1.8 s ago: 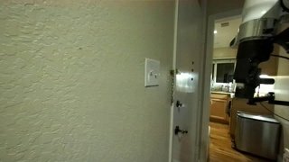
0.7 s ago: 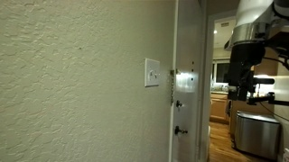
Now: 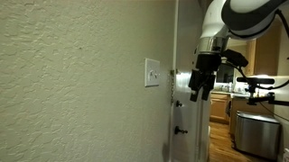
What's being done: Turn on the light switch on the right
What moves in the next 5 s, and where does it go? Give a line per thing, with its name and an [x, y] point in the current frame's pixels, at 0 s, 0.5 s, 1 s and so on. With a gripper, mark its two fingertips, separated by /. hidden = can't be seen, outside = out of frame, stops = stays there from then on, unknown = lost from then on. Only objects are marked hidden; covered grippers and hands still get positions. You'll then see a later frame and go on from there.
gripper: [204, 100]/[194, 101] [203, 100]/[193, 102] [192, 97]/[181, 98] [174, 91]/[164, 91] [169, 80]/[160, 81] [164, 77]/[157, 77] [161, 77]/[156, 78] [157, 78]/[156, 78] [158, 77]/[157, 77] [164, 69]/[163, 69] [165, 70]/[162, 70]

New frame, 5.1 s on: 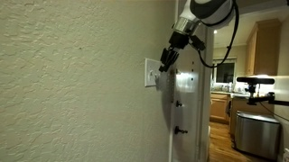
gripper: [164, 71]/[161, 72] [164, 74]/[157, 75] [160, 76]/[154, 77] [158, 76]/[156, 77] [157, 76]/[157, 76] [158, 74]/[157, 74] [158, 73]/[157, 73] [158, 72]/[157, 72] [159, 66]/[157, 66] [169, 63]/[164, 62] [177, 75]/[170, 74]

